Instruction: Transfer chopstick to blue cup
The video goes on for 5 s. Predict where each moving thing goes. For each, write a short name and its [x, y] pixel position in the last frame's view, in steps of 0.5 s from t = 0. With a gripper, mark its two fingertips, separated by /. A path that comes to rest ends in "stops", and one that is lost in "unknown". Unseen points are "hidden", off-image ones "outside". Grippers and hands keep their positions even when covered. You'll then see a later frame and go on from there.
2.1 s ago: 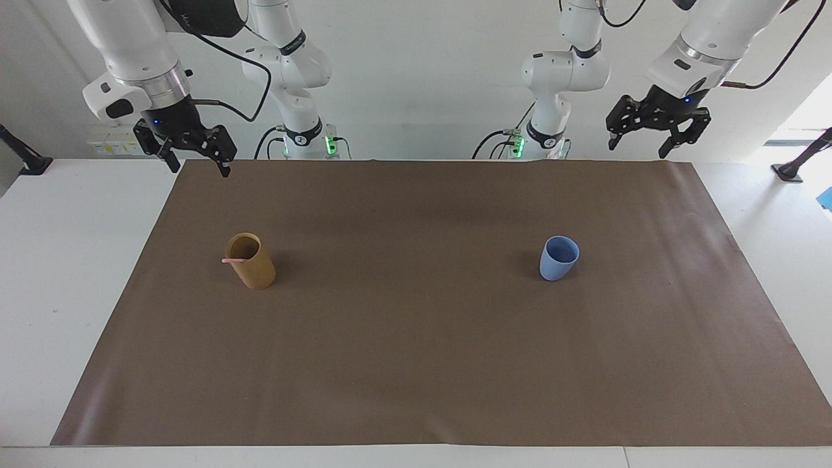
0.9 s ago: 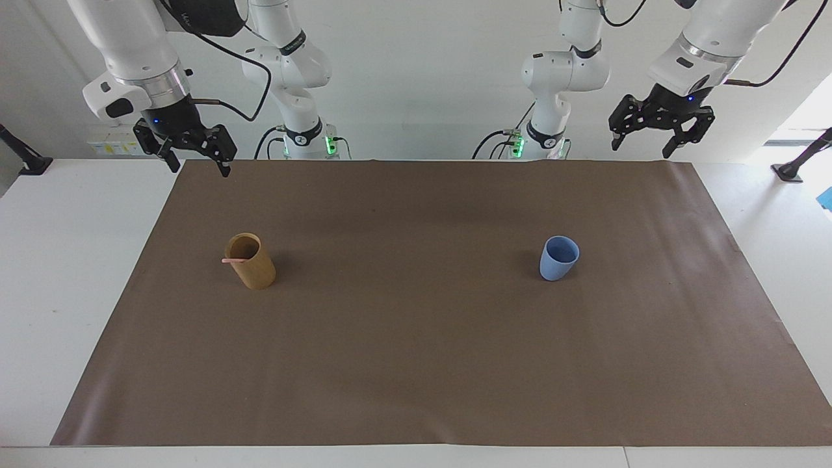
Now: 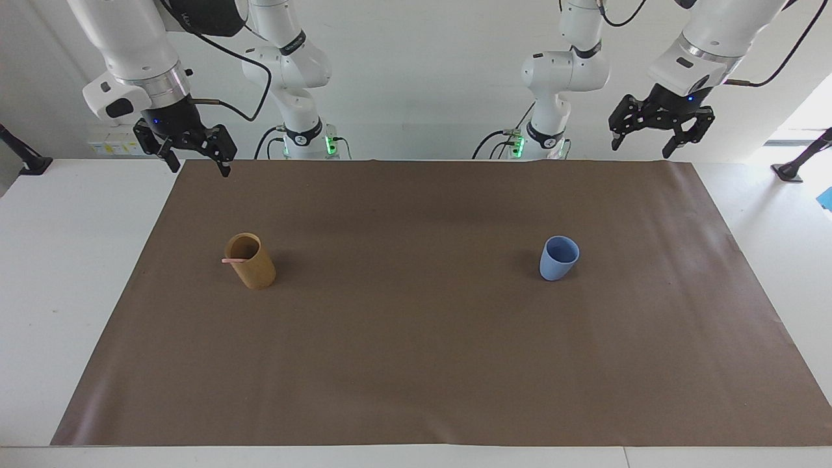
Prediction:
blue cup: [559, 257] [559, 257] [559, 257] [559, 257] [559, 257] [559, 257] [559, 257] [559, 257] [560, 258] [546, 256] [509, 248]
robot's left gripper: [618, 147]/[665, 153] [618, 147]/[665, 153] [618, 147]/[665, 153] [618, 147]/[665, 153] [607, 158]/[653, 164] [590, 201]/[632, 207] [580, 234]/[619, 237] [566, 256]/[601, 258] [569, 259]/[584, 260] [571, 262]/[573, 262] [510, 243]/[512, 243]

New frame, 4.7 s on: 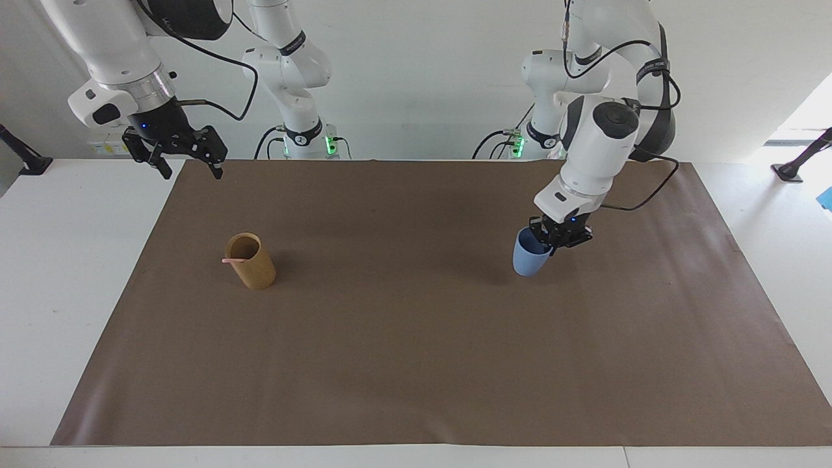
blue cup: [532, 252] [488, 244] [449, 246] [432, 256] stops
pink chopstick: [244, 263] [244, 263] [244, 263] [244, 263] [244, 263] [244, 263] [244, 263] [239, 251] [230, 235] [267, 201] [353, 201]
robot's left gripper: [549, 253]/[551, 253] [482, 241]/[484, 241] [461, 255]/[463, 256] [447, 258]/[448, 258] [442, 259]/[460, 262] [473, 259]/[511, 262] [576, 243]/[618, 247] [620, 203]/[666, 208] [627, 176]/[675, 181] [628, 155]/[676, 160] [629, 151]/[678, 157]
robot's right gripper: [170, 175]/[217, 175] [165, 176]/[212, 176] [162, 185]/[210, 185] [185, 245]/[232, 243] [211, 257]/[243, 256] [219, 256]/[240, 255] [221, 264]/[236, 263] [217, 255]/[221, 254] [194, 201]/[199, 201] [280, 177]/[285, 176] [375, 168]/[379, 167]

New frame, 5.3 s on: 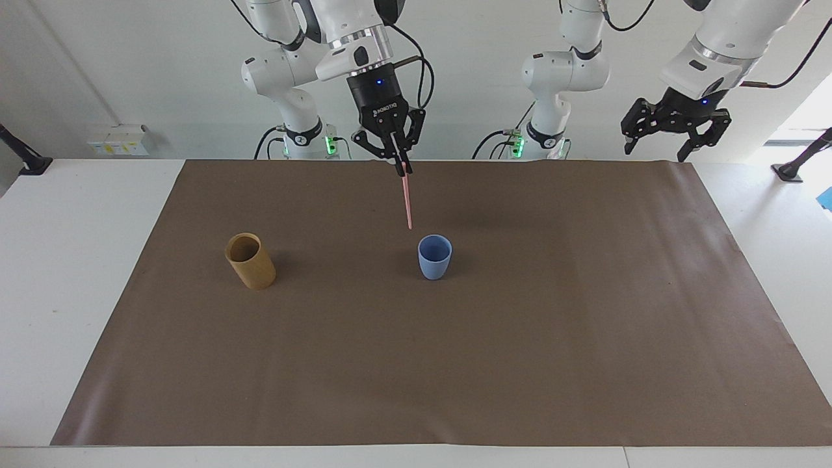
pink chopstick: [407, 200] [433, 216] [437, 229] [439, 252] [438, 262] stops
robot's right gripper: [403, 174]/[407, 172] [438, 195]/[441, 193] [443, 215]/[446, 214] [432, 221]/[449, 213] [410, 223]/[450, 208] [323, 197]/[369, 194] [221, 186]/[265, 194] [183, 168]/[228, 177] [188, 167]/[233, 175] stops

